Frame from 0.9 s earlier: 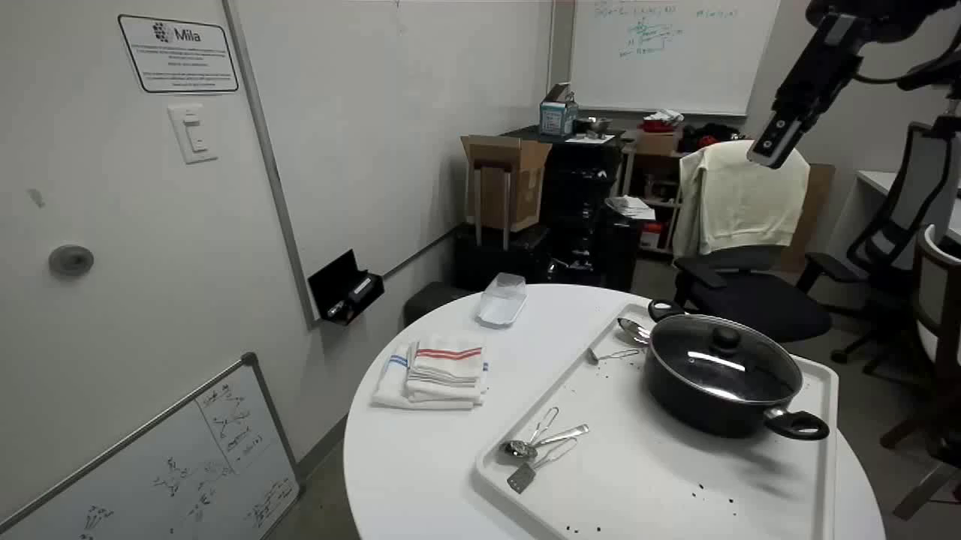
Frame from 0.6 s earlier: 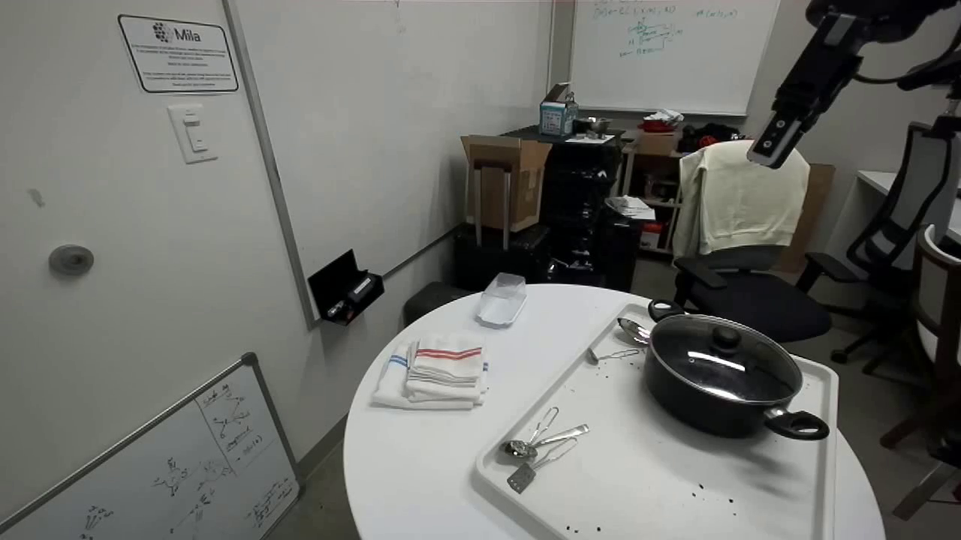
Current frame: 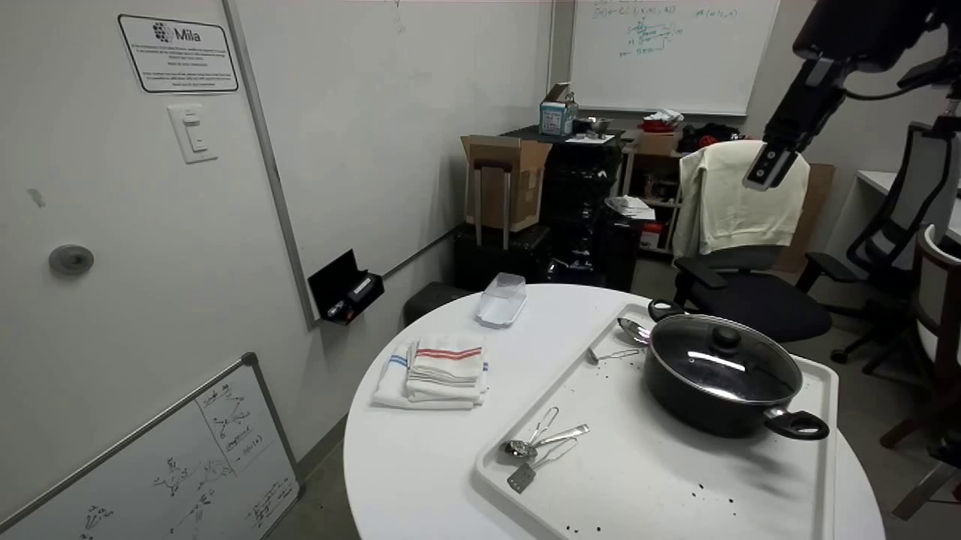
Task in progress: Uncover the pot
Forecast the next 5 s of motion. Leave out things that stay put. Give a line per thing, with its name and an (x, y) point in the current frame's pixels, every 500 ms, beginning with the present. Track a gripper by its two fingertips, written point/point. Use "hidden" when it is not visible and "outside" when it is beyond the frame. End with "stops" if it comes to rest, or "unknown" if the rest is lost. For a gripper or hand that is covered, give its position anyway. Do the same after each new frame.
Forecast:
gripper: (763, 183)/(750, 188) (766, 224)/(741, 240) (767, 263)/(735, 280) (763, 289)/(728, 305) (760, 307)/(722, 321) (752, 321)/(714, 335) (743, 327)/(705, 340) (730, 333)/(708, 340) (729, 332)/(709, 339) (729, 323)/(708, 329) (724, 323)/(704, 330)

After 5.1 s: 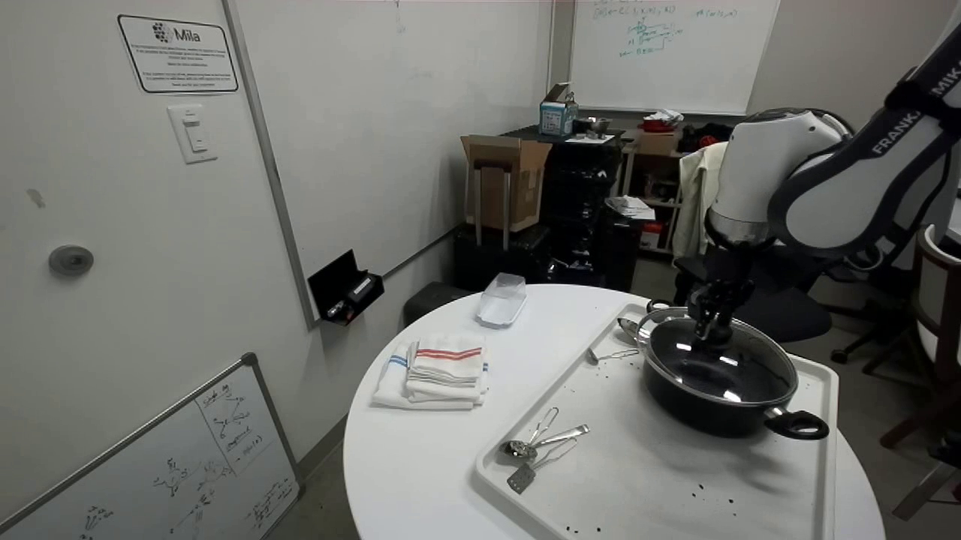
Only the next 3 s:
glass pot lid with black knob: (716, 353) (699, 392) (686, 441) (671, 462) (662, 483) stops
gripper: (719, 327)/(700, 335) (697, 357)/(682, 373) (681, 398)/(669, 421) (665, 421)/(654, 445) (658, 446)/(645, 468) (657, 450)/(643, 472) (664, 437)/(640, 476)

